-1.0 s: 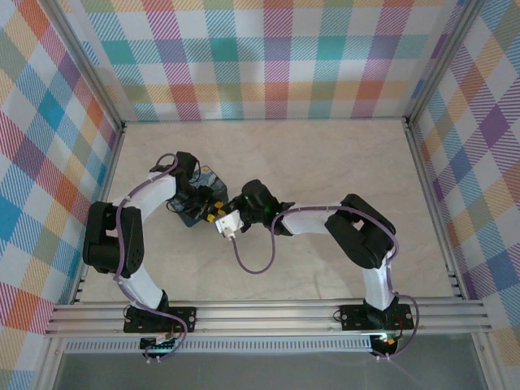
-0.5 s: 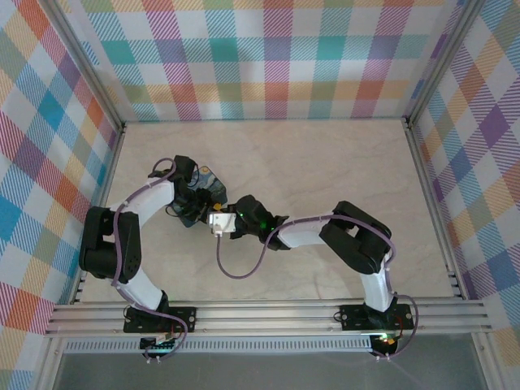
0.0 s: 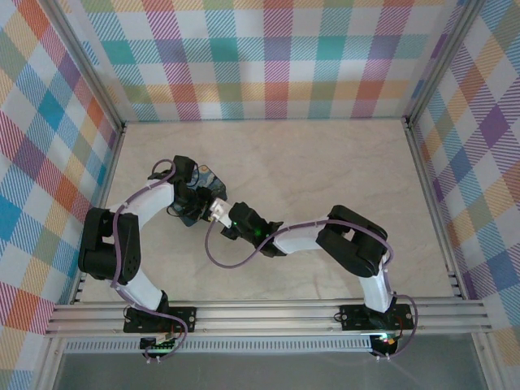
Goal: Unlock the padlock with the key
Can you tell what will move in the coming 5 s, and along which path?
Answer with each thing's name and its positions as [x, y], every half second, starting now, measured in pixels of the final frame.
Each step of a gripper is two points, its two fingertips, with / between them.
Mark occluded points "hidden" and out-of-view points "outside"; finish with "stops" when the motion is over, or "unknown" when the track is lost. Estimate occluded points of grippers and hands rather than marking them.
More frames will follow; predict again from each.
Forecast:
blue painted tin box: [200, 194] [201, 193] [216, 191] [215, 191] [215, 191] stops
small padlock: hidden hidden [239, 203] [240, 205] [240, 205] [240, 204] [239, 203] [239, 201] [240, 194] [240, 188] [240, 184]
keys on a ring: hidden hidden hidden [247, 215] [247, 215] [246, 215] [244, 214] [242, 212] [241, 205] [241, 199] [240, 195]
robot's left gripper: [216, 216]/[220, 209] [215, 218]/[222, 206] [203, 212]/[212, 197] [191, 202]/[205, 191] [189, 202]/[204, 192] [187, 205]/[202, 196] [187, 206]/[202, 197] [189, 207]/[204, 198] [188, 208]/[203, 198] [178, 195]/[203, 181] [157, 204]/[185, 197]
robot's right gripper: [221, 213]/[221, 213] [226, 212]/[226, 212] [246, 214]/[251, 213] [243, 200]/[252, 196] [239, 210]/[249, 205] [240, 206]/[247, 202] [241, 203]/[244, 202] [240, 197]/[243, 198] [253, 185]/[254, 186] [238, 193]/[259, 192] [320, 177]/[346, 177]

